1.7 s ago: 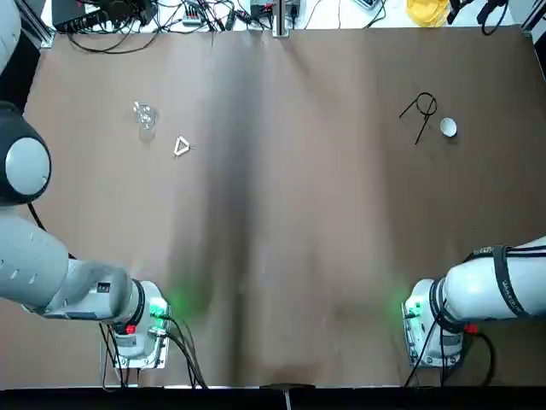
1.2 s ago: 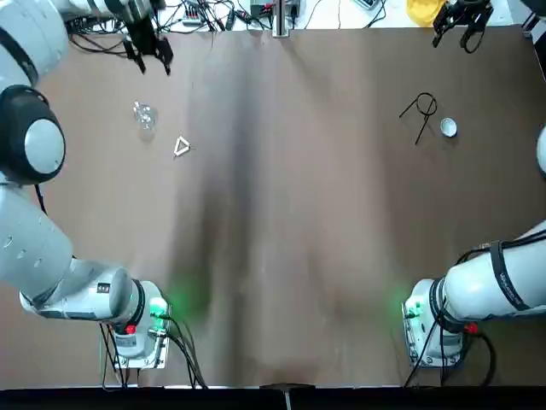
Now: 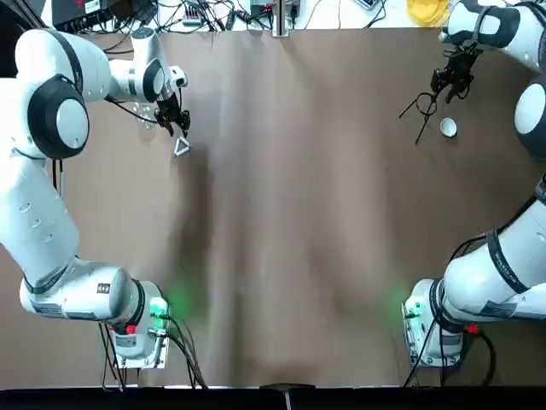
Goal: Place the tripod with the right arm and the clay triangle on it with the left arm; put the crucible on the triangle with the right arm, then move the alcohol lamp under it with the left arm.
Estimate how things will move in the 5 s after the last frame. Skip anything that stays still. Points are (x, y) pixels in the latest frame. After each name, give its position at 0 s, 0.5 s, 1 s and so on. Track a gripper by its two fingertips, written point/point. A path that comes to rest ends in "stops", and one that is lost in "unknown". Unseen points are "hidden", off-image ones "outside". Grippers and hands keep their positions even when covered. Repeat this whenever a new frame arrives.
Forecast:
black wire tripod: (421, 114) (421, 114) (421, 114) (414, 105) (385, 92) (339, 90) (309, 98) (294, 107) (278, 116) stops
white clay triangle: (182, 147) (182, 147) (182, 147) (182, 147) (182, 147) (182, 147) (181, 139) (180, 123) (179, 107) (197, 94) (219, 88)
left gripper: (171, 136)/(186, 137) (174, 140)/(183, 141) (175, 143)/(183, 143) (173, 143)/(181, 143) (174, 145)/(180, 145) (176, 148)/(181, 147) (175, 141)/(181, 140) (173, 126)/(178, 124) (171, 111)/(176, 109) (189, 98)/(194, 97) (212, 93)/(217, 91)
right gripper: (434, 98)/(447, 103) (432, 101)/(443, 106) (432, 103)/(436, 108) (424, 97)/(428, 101) (394, 86)/(397, 90) (345, 85)/(349, 89) (314, 93)/(318, 97) (298, 102)/(302, 105) (281, 111)/(286, 114) (282, 98)/(293, 106) (302, 82)/(319, 92)

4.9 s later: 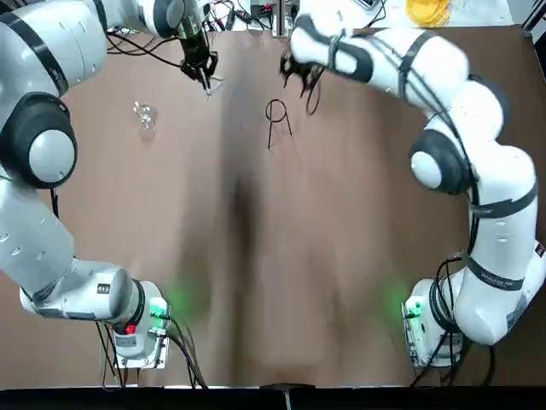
white clay triangle: (212, 85) (239, 97) (267, 110) (273, 110) stops
white crucible: hidden hidden (449, 127) (449, 127) (449, 127) (449, 127) (449, 127) (447, 127) (432, 116) (383, 90) (323, 86)
left gripper: (205, 90)/(210, 88) (232, 102)/(238, 100) (260, 114)/(266, 113) (266, 114)/(271, 113) (269, 114)/(274, 114) (270, 115)/(275, 114) (269, 114)/(276, 113) (265, 110)/(278, 106) (233, 85)/(256, 76) (180, 77)/(204, 75) (148, 82)/(170, 85)
right gripper: (284, 87)/(301, 97) (350, 70)/(368, 76) (415, 52)/(434, 55) (439, 79)/(456, 80) (454, 105)/(467, 105) (451, 122)/(460, 124) (450, 127)/(456, 128) (451, 126)/(456, 126) (437, 116)/(441, 115) (389, 90)/(392, 90) (329, 86)/(331, 90)

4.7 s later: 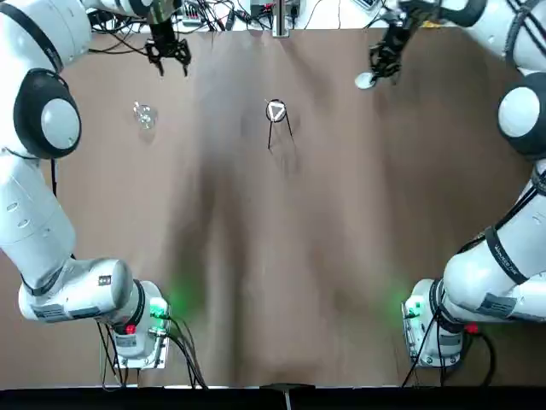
white crucible: (365, 81) (305, 89) (278, 100) (277, 102) stops
left gripper: (162, 76)/(186, 76) (142, 84)/(163, 89) (133, 88)/(153, 97) (123, 92)/(142, 98) (116, 94)/(135, 100) (116, 92)/(130, 99) (114, 91)/(117, 98) (112, 84)/(115, 101) (115, 84)/(117, 107) (130, 101)/(128, 125) (137, 104)/(136, 128)
right gripper: (371, 80)/(375, 81) (311, 89)/(312, 95) (284, 99)/(287, 103) (283, 102)/(286, 105) (282, 103)/(285, 107) (282, 103)/(285, 107) (281, 102)/(286, 107) (280, 98)/(289, 107) (281, 91)/(293, 105) (319, 62)/(334, 73) (370, 50)/(388, 56)

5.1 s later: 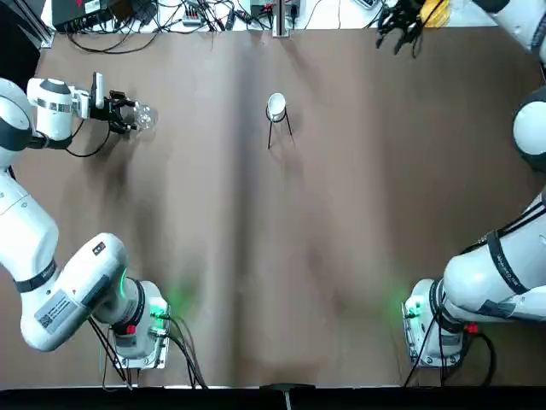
glass alcohol lamp: (146, 116) (158, 112) (170, 108) (183, 105) (223, 109) (244, 115) (250, 121) (251, 125) (253, 126) stops
left gripper: (137, 104)/(137, 128) (153, 100)/(152, 124) (168, 95)/(168, 121) (185, 92)/(184, 117) (225, 97)/(225, 124) (246, 103)/(247, 131) (252, 108)/(253, 135) (254, 112)/(256, 139) (255, 113)/(255, 139) (247, 113)/(245, 134) (250, 111)/(248, 127)
right gripper: (377, 49)/(395, 54) (399, 43)/(421, 46) (421, 36)/(448, 38) (441, 31)/(473, 30) stops

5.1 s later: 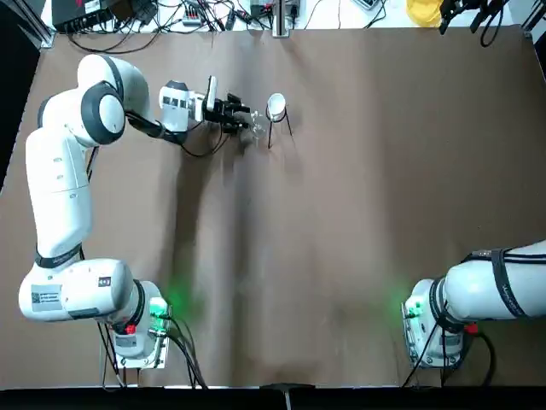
glass alcohol lamp: (256, 125) (262, 127) (269, 130) (277, 133) stops
left gripper: (251, 110)/(249, 126) (257, 115)/(255, 132) (264, 119)/(261, 137) (270, 120)/(267, 137) (260, 110)/(257, 129) (234, 86)/(232, 109) (216, 63)/(213, 81) (194, 45)/(197, 62) (158, 40)/(172, 52) (121, 35)/(148, 41) (108, 36)/(141, 39)

